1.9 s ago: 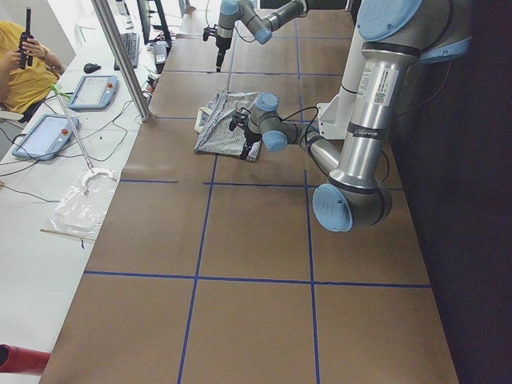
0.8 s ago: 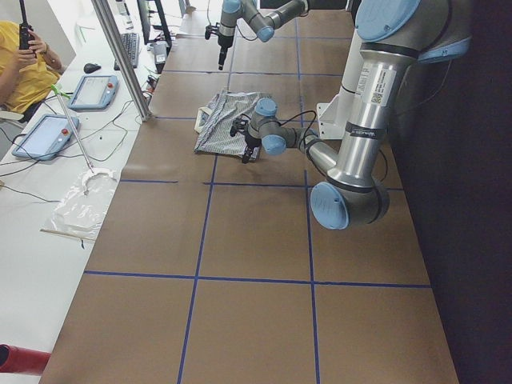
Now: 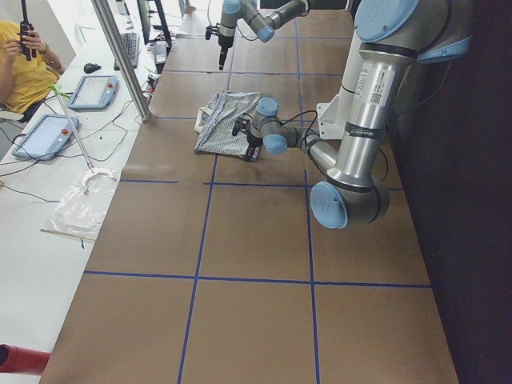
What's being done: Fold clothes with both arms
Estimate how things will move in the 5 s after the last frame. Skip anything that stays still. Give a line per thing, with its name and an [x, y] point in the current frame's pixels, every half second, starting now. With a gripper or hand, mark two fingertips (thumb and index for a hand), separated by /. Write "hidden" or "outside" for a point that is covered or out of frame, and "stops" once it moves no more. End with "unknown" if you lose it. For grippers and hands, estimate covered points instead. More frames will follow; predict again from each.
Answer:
striped polo shirt: [230, 124] [230, 124] [230, 124] [226, 129] [221, 134] [210, 140] [202, 145] stops
human hand on the right: [30, 31]/[22, 37] [34, 22]/[26, 27] [38, 14]/[29, 18] [40, 21]/[32, 26] [42, 29]/[34, 33] [43, 32]/[36, 36] [42, 33]/[34, 38] [39, 36]/[30, 41] [37, 38]/[28, 42] stops
robot's left gripper: [247, 161]/[250, 153] [250, 160]/[253, 153] [252, 158]/[254, 154] [243, 156]/[244, 156] [208, 165]/[208, 165] [170, 168]/[171, 168] [148, 174]/[153, 170] [141, 179]/[157, 168] stops
robot's right gripper: [221, 70]/[224, 61] [221, 70]/[224, 61] [221, 70]/[224, 61] [221, 70]/[224, 60] [215, 66]/[218, 58] [214, 67]/[217, 60] [216, 71]/[219, 63] [212, 89]/[217, 81] [205, 107]/[212, 101] [204, 113]/[210, 108] [205, 117]/[211, 111]

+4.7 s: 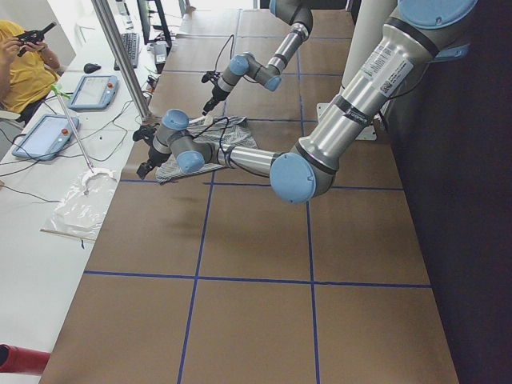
striped polo shirt: [202, 146] [202, 146] [202, 146] [204, 145] [212, 136] [220, 125] [224, 119] stops
human hand on the right: [34, 40]/[25, 43] [35, 37]/[27, 40] [36, 31]/[28, 35] [33, 23]/[25, 27] [25, 17]/[18, 22] [23, 16]/[16, 21] [23, 15]/[15, 20] [23, 15]/[15, 21] [25, 18]/[17, 23] [27, 20]/[20, 25] [30, 22]/[22, 27]
robot's left gripper: [142, 178]/[158, 167] [143, 179]/[158, 168] [144, 179]/[159, 168] [145, 179]/[160, 168] [147, 175]/[163, 164] [151, 173]/[167, 162] [156, 171]/[171, 160] [157, 172]/[172, 161] stops
robot's right gripper: [204, 115]/[210, 110] [206, 118]/[211, 113] [207, 118]/[211, 115] [208, 115]/[208, 115] [219, 104]/[220, 103] [235, 95]/[235, 94] [239, 89]/[241, 85] [256, 95]/[257, 85] [262, 105]/[260, 96] [261, 108]/[260, 103] [262, 105]/[261, 103]

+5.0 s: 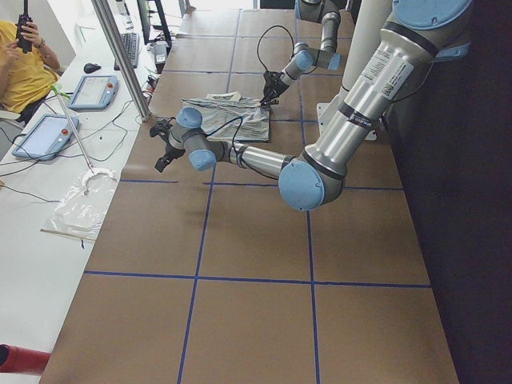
human hand on the left: [14, 42]/[21, 49] [15, 43]/[21, 49] [16, 44]/[22, 50] [17, 45]/[23, 51] [20, 47]/[26, 52] [24, 50]/[30, 54] [23, 51]/[30, 56] [21, 52]/[27, 57] [19, 52]/[25, 58] stops
human hand on the right: [30, 22]/[22, 27] [31, 25]/[23, 29] [32, 27]/[24, 31] [33, 29]/[25, 33] [32, 29]/[24, 33] [29, 34]/[25, 40] [28, 34]/[24, 40] stops
robot's left gripper: [161, 171]/[175, 159] [161, 171]/[176, 159] [164, 171]/[178, 159] [164, 171]/[178, 159] [164, 170]/[178, 158] [165, 170]/[179, 158] [167, 169]/[181, 157] [172, 163]/[185, 150] [203, 147]/[211, 130] [241, 136]/[241, 123] [255, 138]/[253, 129]
robot's right gripper: [262, 105]/[261, 103] [267, 105]/[265, 102] [270, 106]/[268, 102] [270, 106]/[268, 102] [265, 100]/[264, 100] [267, 95]/[267, 95] [271, 97]/[271, 96] [267, 91]/[266, 84] [259, 76]/[258, 71] [253, 67]/[253, 64] [252, 67]/[253, 64]

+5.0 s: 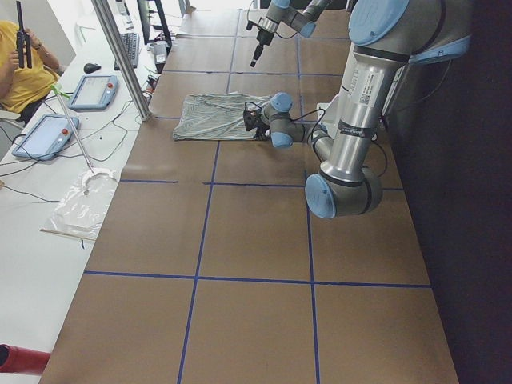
human hand on the left: [17, 51]/[22, 57] [15, 55]/[21, 58] [14, 57]/[21, 59] [14, 56]/[20, 60] [14, 55]/[20, 60] [19, 56]/[26, 60] [24, 58]/[31, 61] [20, 57]/[27, 61] [16, 57]/[23, 61] [17, 59]/[23, 63] [19, 61]/[25, 65]
human hand on the right: [28, 30]/[24, 36] [35, 34]/[31, 40] [39, 36]/[34, 42] [34, 35]/[30, 40] [30, 33]/[25, 38] [32, 34]/[28, 39] [36, 33]/[32, 39] [38, 27]/[40, 27] [40, 21]/[48, 14] [39, 20]/[44, 13] [38, 20]/[41, 13]
robot's left gripper: [255, 138]/[253, 129] [261, 139]/[258, 130] [264, 139]/[262, 129] [264, 135]/[263, 132] stops
robot's right gripper: [252, 67]/[253, 64] [251, 68]/[253, 64] [251, 68]/[253, 65] [250, 69]/[252, 66] [250, 79]/[256, 75] [254, 93]/[263, 89] [258, 101]/[266, 95] [259, 104]/[267, 98] [260, 106]/[267, 100] stops

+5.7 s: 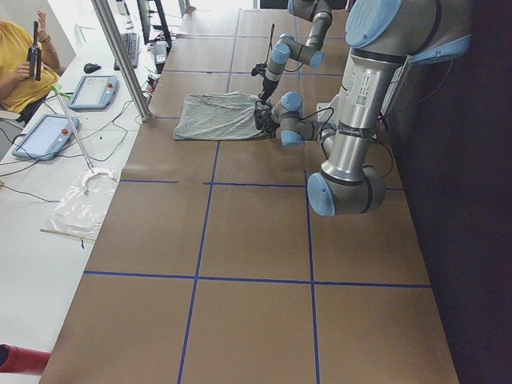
striped polo shirt: [224, 117] [233, 118] [241, 119] [247, 120] [243, 121] stops
human hand on the left: [24, 64]/[30, 68] [22, 62]/[28, 67] [19, 61]/[26, 65] [18, 58]/[25, 63] [21, 51]/[28, 56] [21, 45]/[27, 50] [21, 39]/[27, 43] stops
human hand on the right: [38, 19]/[39, 11] [34, 19]/[37, 10] [31, 20]/[35, 8] [29, 20]/[33, 8] [34, 21]/[32, 11] [30, 21]/[27, 12] [26, 21]/[23, 13] [25, 22]/[21, 14] stops
robot's left gripper: [263, 132]/[263, 132] [265, 128]/[265, 128] [280, 107]/[280, 107] [283, 105]/[283, 104] [260, 106]/[260, 105] [235, 115]/[235, 115] [225, 130]/[224, 130] [223, 137]/[223, 136] [221, 137]/[224, 127] [220, 138]/[225, 123] [220, 138]/[225, 122]
robot's right gripper: [263, 104]/[263, 104] [263, 103]/[264, 103] [277, 84]/[278, 84] [280, 78]/[280, 77] [254, 80]/[255, 80] [239, 92]/[240, 92] [233, 99]/[234, 99] [231, 103]/[231, 103] [224, 101]/[229, 97] [229, 100]/[237, 91] [245, 100]/[251, 90]

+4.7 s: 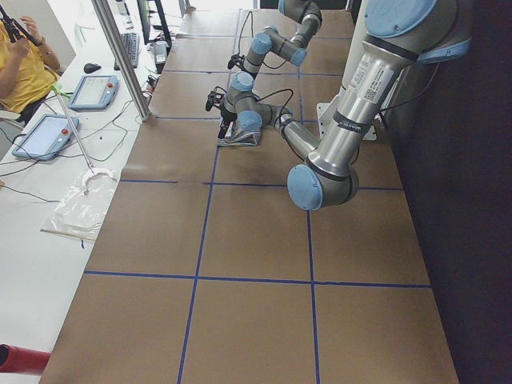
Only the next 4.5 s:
human hand on the right: [26, 24]/[21, 18] [26, 24]/[21, 18] [25, 24]/[21, 18] [25, 25]/[20, 18] [25, 25]/[20, 18] [24, 24]/[19, 18] [24, 24]/[19, 18] [23, 25]/[18, 18] [24, 25]/[20, 19] [30, 27]/[33, 20]
robot's left gripper: [220, 138]/[225, 123] [221, 138]/[226, 123] [221, 138]/[226, 123] [221, 138]/[226, 123] [237, 139]/[240, 124] [243, 148]/[247, 134] [241, 154]/[247, 140] [239, 144]/[247, 130] [216, 144]/[230, 133] [204, 187]/[219, 171]
robot's right gripper: [237, 100]/[244, 91] [248, 102]/[254, 92] [248, 107]/[253, 96] [246, 107]/[250, 97] [245, 90]/[249, 79] [245, 86]/[249, 76] [245, 86]/[249, 75] [240, 78]/[244, 67] [236, 45]/[236, 35] [255, 12]/[254, 4]

